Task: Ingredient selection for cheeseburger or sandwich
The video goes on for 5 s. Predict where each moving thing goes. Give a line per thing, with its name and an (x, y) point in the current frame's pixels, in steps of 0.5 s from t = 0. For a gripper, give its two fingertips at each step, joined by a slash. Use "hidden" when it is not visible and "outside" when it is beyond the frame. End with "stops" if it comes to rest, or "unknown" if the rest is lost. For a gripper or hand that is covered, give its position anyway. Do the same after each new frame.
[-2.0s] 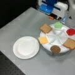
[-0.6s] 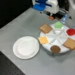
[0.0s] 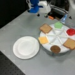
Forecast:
gripper: (39, 16)/(46, 17) (41, 20)/(47, 20) (41, 23)/(46, 23) (41, 26)/(46, 25) (41, 26)/(46, 25) (42, 27)/(46, 26) (42, 28)/(47, 27) (42, 28)/(46, 27) (42, 28)/(46, 27) (42, 28)/(45, 27) (43, 28)/(44, 27)

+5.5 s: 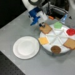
bread slice: (46, 29) (45, 29) (44, 28) (44, 28) (44, 27) (45, 24) (40, 23) (34, 27) (27, 33) (26, 38) (27, 44)
gripper: (43, 28)/(44, 27) (42, 27)/(43, 26) (42, 26)/(43, 26) (42, 26)/(43, 25) (42, 25)/(43, 24) (42, 22)/(43, 21) (39, 20)/(40, 20) (30, 23)/(30, 22) (24, 29)/(25, 29) (23, 36)/(23, 36) (24, 42)/(25, 42)

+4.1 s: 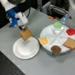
bread slice: (26, 34) (26, 39) (27, 45) (27, 45) (26, 45) (27, 47) stops
gripper: (23, 31)/(24, 31) (23, 37)/(24, 37) (25, 42)/(25, 42) (24, 42)/(25, 42) (24, 43)/(26, 43) (22, 42)/(27, 43) (21, 42)/(26, 42) (20, 35)/(25, 35) (27, 28)/(33, 30) (35, 25)/(43, 27) (46, 22)/(55, 24)

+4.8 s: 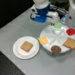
gripper: (43, 22)/(52, 25) (47, 23)/(56, 26) (52, 27)/(61, 32) (53, 29)/(61, 34) (52, 32)/(60, 37) (52, 32)/(60, 37) (52, 32)/(61, 37) (52, 33)/(61, 38) (52, 33)/(61, 38) stops

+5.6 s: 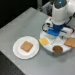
bread slice: (71, 43) (72, 40) (73, 37) (71, 34) (71, 32) (71, 31) (71, 31) (70, 31) stops
green lettuce leaf: hidden hidden hidden (46, 29) (45, 29) (45, 30) (45, 30) (45, 30) stops
red tomato slice: (70, 31) hidden hidden hidden hidden hidden hidden hidden hidden (57, 25) (57, 25)
yellow cheese slice: (44, 42) (46, 44) (49, 46) (53, 48) (55, 48) (56, 49) (56, 49) (57, 49) stops
brown burger patty: (58, 49) (61, 49) (66, 48) (69, 46) (71, 45) (71, 44) (71, 44) stops
gripper: (53, 34)/(62, 37) (51, 34)/(61, 37) (51, 36)/(61, 37) (51, 36)/(60, 36) (51, 37)/(60, 35) (51, 37)/(60, 35) (51, 37)/(60, 35) (51, 37)/(60, 35) (51, 35)/(60, 34) (52, 27)/(63, 26) (49, 24)/(60, 25)

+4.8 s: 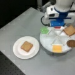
gripper: (51, 26)/(62, 26) (45, 19)/(55, 23) (41, 17)/(48, 22) (36, 18)/(42, 22) (37, 21)/(43, 24) (38, 22)/(43, 23) (38, 26)/(42, 24) (39, 28)/(43, 25) (41, 28)/(44, 24) (41, 28)/(44, 24) (42, 29)/(45, 25)

